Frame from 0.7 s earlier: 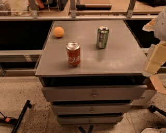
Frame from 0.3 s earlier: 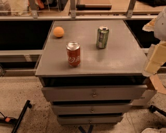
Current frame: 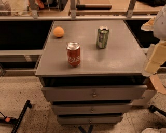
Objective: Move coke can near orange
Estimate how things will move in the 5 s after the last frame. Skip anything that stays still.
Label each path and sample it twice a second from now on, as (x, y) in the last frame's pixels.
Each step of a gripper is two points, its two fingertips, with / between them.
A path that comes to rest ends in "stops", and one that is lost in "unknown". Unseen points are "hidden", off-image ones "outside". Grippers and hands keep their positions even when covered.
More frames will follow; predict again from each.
robot gripper: (146, 74)/(142, 28) (132, 66)/(127, 21) (126, 63)/(121, 19) (120, 59)/(115, 17) (91, 54)/(90, 18) (88, 55)/(87, 19) (83, 56)/(84, 20) (79, 57)/(81, 22) (76, 59)/(79, 26) (75, 62)/(77, 30) (74, 63)/(76, 32)

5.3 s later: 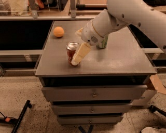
red coke can: (74, 54) (73, 54) (73, 55) (73, 55) (72, 54) (73, 51) (76, 43) (76, 36) (74, 32) (71, 32) (69, 31)
robot gripper: (74, 64)/(75, 34) (71, 58)/(71, 41) (70, 56)/(70, 44) (69, 56)/(70, 44) (68, 55)/(69, 43) (69, 52)/(69, 40) (72, 44)/(73, 32) (72, 37)/(74, 26) (70, 32)/(71, 23) (67, 32)/(68, 23) (65, 31)/(67, 22)

